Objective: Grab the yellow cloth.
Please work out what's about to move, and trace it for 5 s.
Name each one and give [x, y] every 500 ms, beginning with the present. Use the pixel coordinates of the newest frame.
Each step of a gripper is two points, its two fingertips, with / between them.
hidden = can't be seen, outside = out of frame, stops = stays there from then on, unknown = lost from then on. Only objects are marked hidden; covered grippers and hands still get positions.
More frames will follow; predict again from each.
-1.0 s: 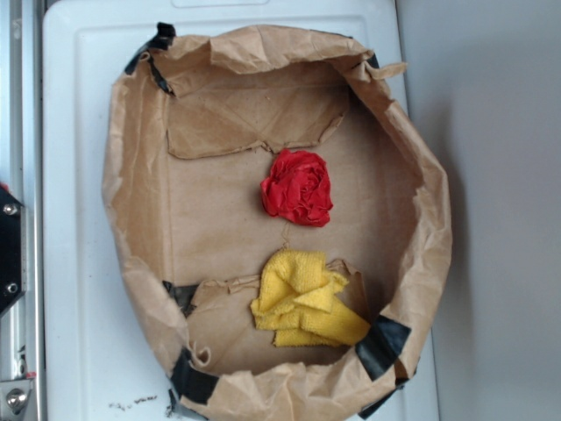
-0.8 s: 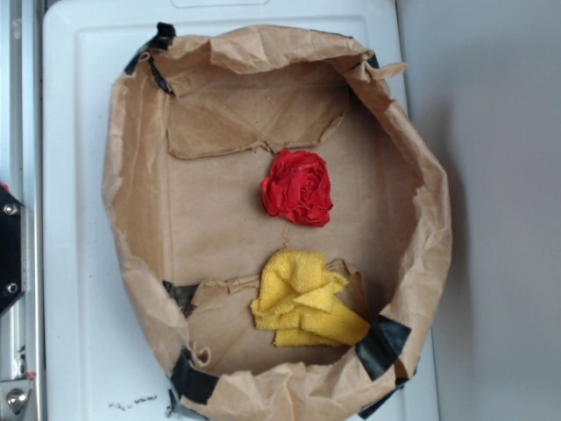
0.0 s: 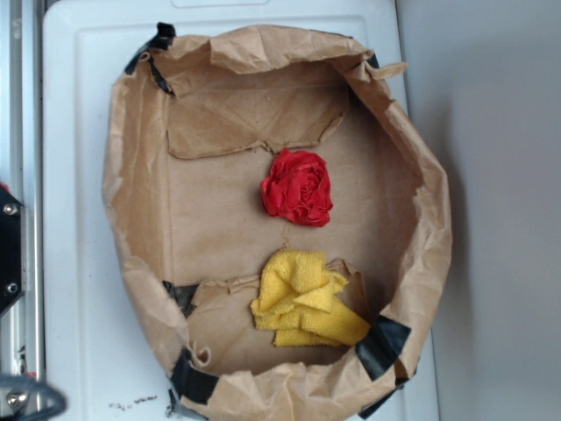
black robot gripper: outside outside outside [181, 270]/[181, 145] [237, 277]/[245, 152] [280, 315]/[298, 174] [291, 330]/[319, 189] [299, 288]/[340, 183] [278, 292]/[332, 190] [267, 332]/[317, 233] [272, 332]/[312, 247]

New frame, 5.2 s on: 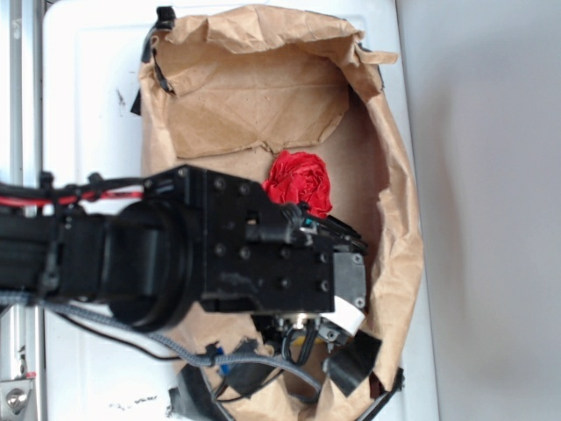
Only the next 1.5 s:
black robot gripper: [274, 332]/[309, 253] [289, 290]/[315, 227] [305, 249]/[321, 202] [320, 208]/[327, 177]

